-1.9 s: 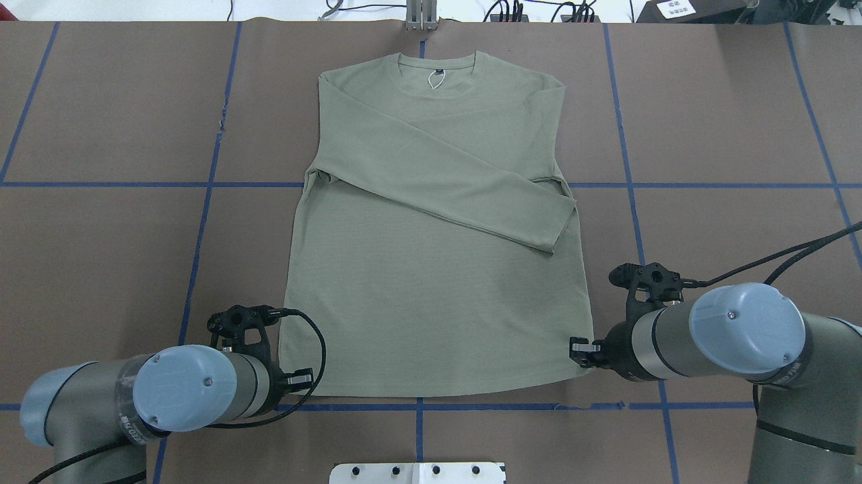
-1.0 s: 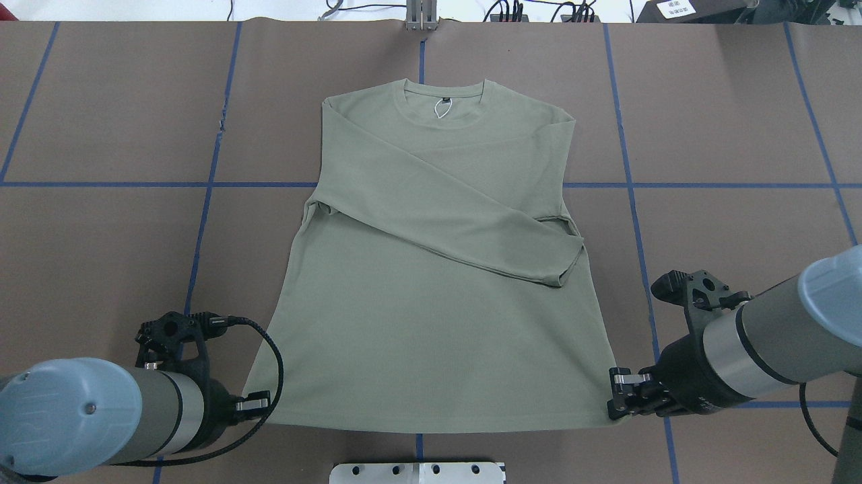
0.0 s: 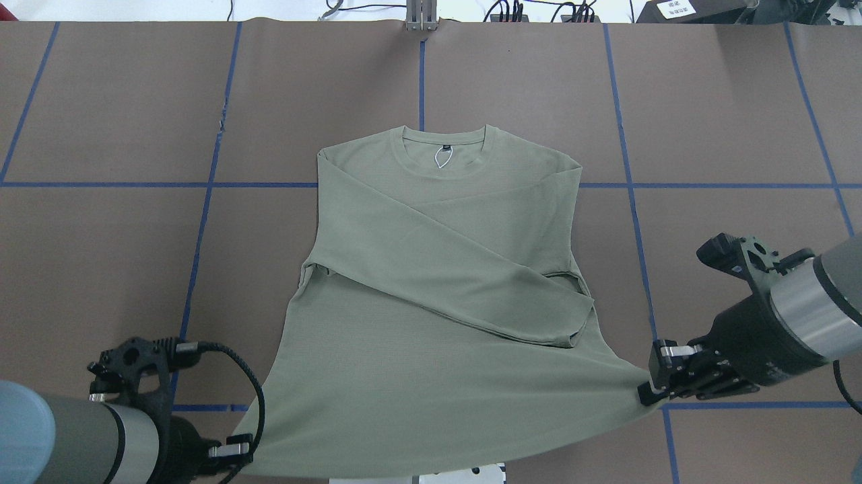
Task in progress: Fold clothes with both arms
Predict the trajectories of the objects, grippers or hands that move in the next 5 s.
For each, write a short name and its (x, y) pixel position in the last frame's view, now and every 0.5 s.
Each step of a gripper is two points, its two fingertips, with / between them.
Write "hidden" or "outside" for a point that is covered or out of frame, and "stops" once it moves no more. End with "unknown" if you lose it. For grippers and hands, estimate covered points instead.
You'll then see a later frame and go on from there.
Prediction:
green long-sleeved shirt: (442, 311) (442, 248) (446, 235) (444, 227) (443, 222) stops
robot's left gripper: (234, 464)/(237, 464) (231, 350)/(234, 349) (255, 242)/(257, 241) (274, 175)/(276, 174) (292, 148)/(293, 147) (295, 149)/(296, 148) (298, 147)/(299, 146) (305, 142)/(306, 141) (306, 144)/(318, 136) (289, 150)/(329, 126) (286, 149)/(327, 124)
robot's right gripper: (641, 400)/(643, 401) (636, 299)/(639, 299) (620, 217)/(622, 218) (600, 157)/(602, 158) (583, 129)/(584, 130) (583, 127)/(585, 128) (581, 125)/(582, 126) (576, 127)/(578, 128) (565, 126)/(587, 137) (560, 134)/(605, 154) (543, 222)/(590, 237)

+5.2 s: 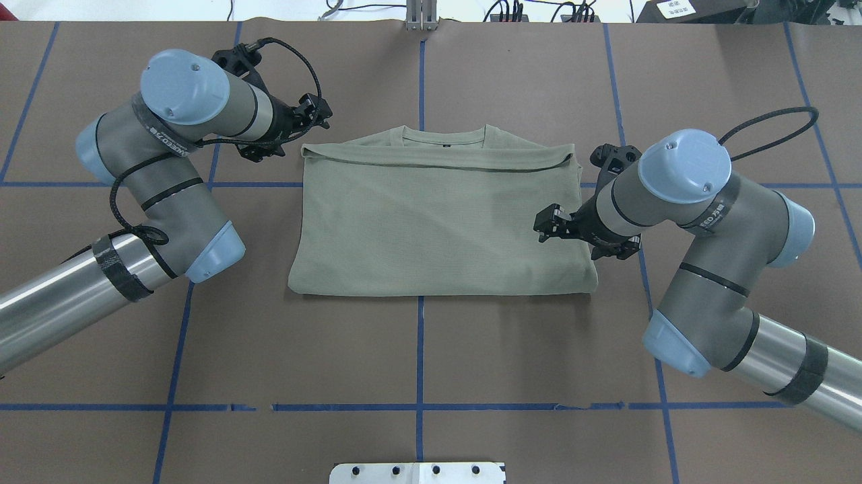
green long-sleeved shirt: (442, 216) (442, 216) (442, 216) (442, 216) (452, 229) (481, 266) (511, 322) (517, 339) stops
robot's left gripper: (284, 150)/(324, 125) (285, 150)/(326, 124) (287, 149)/(328, 123) (287, 148)/(329, 123) (289, 147)/(331, 121) (288, 143)/(330, 117) (290, 149)/(334, 123) (299, 163)/(344, 137) (325, 226)/(371, 203) (340, 308)/(384, 280) (334, 317)/(375, 290)
robot's right gripper: (543, 237)/(591, 253) (560, 254)/(608, 270) (560, 265)/(604, 279) (571, 274)/(587, 279) (585, 293)/(586, 293) (598, 373)/(600, 373) (598, 475)/(601, 475) outside (566, 413)/(624, 430) (562, 321)/(616, 346) (561, 308)/(614, 334)

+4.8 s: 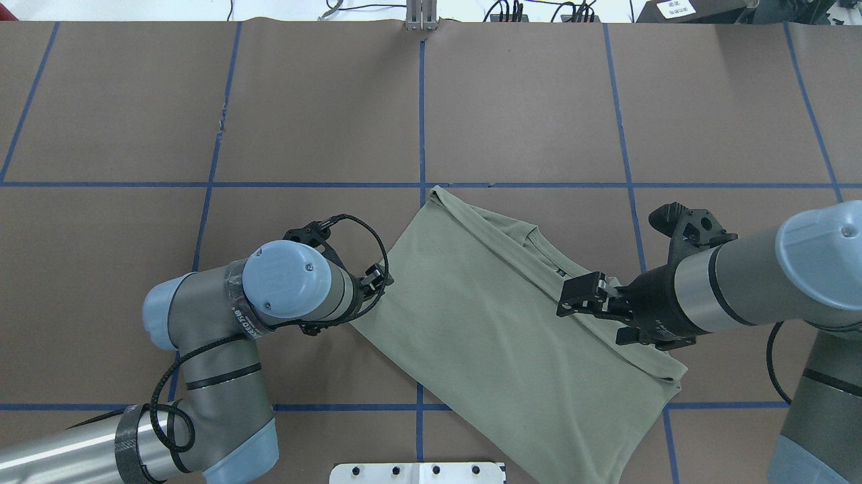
green long-sleeved shirt: (517, 339) (517, 339) (517, 339) (517, 339) (517, 339) (506, 325) (481, 298) (457, 263) (443, 239) (440, 232) (437, 224)
robot's left gripper: (336, 317)/(379, 289) (333, 313)/(372, 287) (333, 310)/(368, 287) (341, 307)/(365, 291) (352, 298)/(354, 297) (343, 250)/(344, 249) (335, 192)/(337, 191) (329, 140)/(330, 139) (346, 102)/(347, 101) (371, 73)/(373, 72) (347, 60)/(379, 49)
robot's right gripper: (561, 310)/(615, 336) (559, 306)/(613, 331) (557, 303)/(610, 328) (559, 299)/(612, 325) (562, 294)/(615, 320) (566, 285)/(618, 313) (570, 276)/(622, 304) (574, 268)/(625, 298) (577, 268)/(628, 297) (578, 264)/(629, 293) (575, 256)/(626, 286)

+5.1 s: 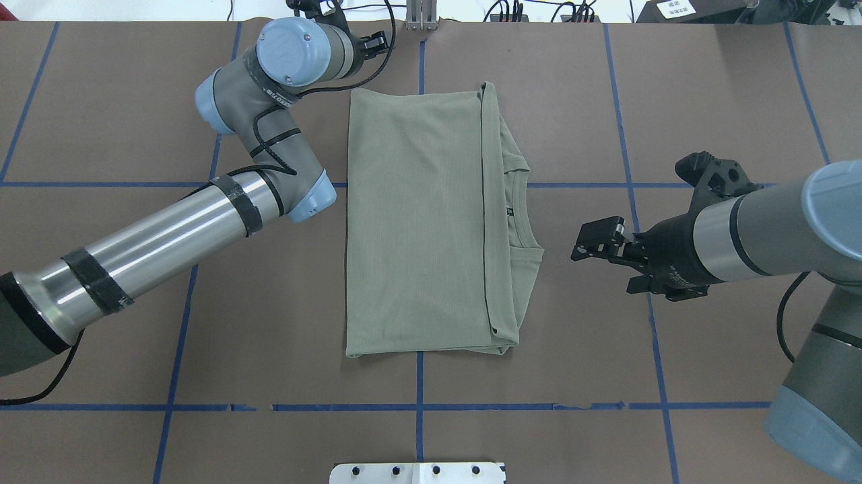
robot's left gripper: (344, 61)/(381, 49) (335, 77)/(378, 64) (327, 102)/(369, 87) (315, 123)/(357, 110) (265, 133)/(315, 128) (217, 163)/(270, 160) (212, 170)/(266, 167) stops
robot's right gripper: (575, 254)/(626, 284) (580, 246)/(631, 276) (578, 242)/(629, 272) (571, 254)/(623, 279) (515, 261)/(572, 274) (475, 260)/(529, 265) (467, 281)/(519, 282) (475, 312)/(527, 309) (490, 322)/(541, 315) (488, 329)/(539, 320) (492, 330)/(543, 320)

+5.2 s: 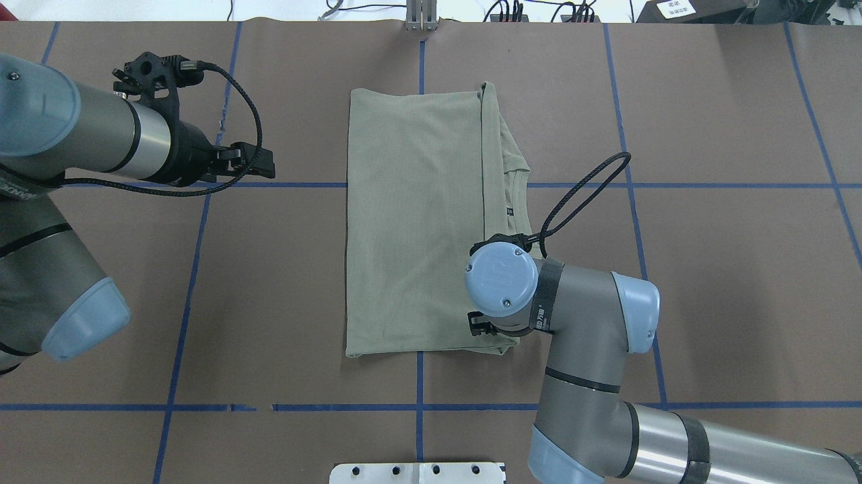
robot's right gripper: (496, 328)/(547, 318) (523, 321)/(574, 312) (540, 306)/(593, 297) (495, 284)/(545, 273) (484, 287)/(533, 275) (488, 297)/(537, 286) (496, 296)/(545, 286) (507, 295)/(555, 285) (540, 290)/(589, 281) (540, 277)/(590, 268) (496, 240)/(546, 231)

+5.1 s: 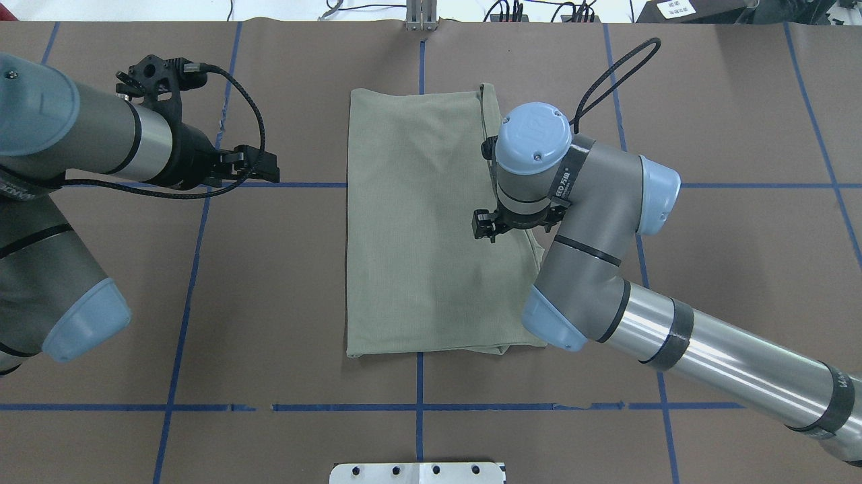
robot's left gripper: (223, 180)/(276, 176) (224, 176)/(278, 172) (229, 172)/(283, 168) (231, 171)/(285, 167) (236, 169)/(290, 165) (241, 170)/(295, 163) (279, 230)/(331, 215) (311, 292)/(361, 270) (328, 335)/(375, 310) (342, 353)/(385, 327) (347, 358)/(386, 335)
robot's right gripper: (495, 238)/(544, 228) (490, 211)/(535, 200) (497, 192)/(542, 180) (508, 179)/(552, 168) (529, 177)/(573, 165) (521, 168)/(566, 157) (504, 166)/(553, 159) (508, 174)/(561, 172) (522, 190)/(576, 190) (532, 197)/(587, 198) (533, 198)/(587, 198)

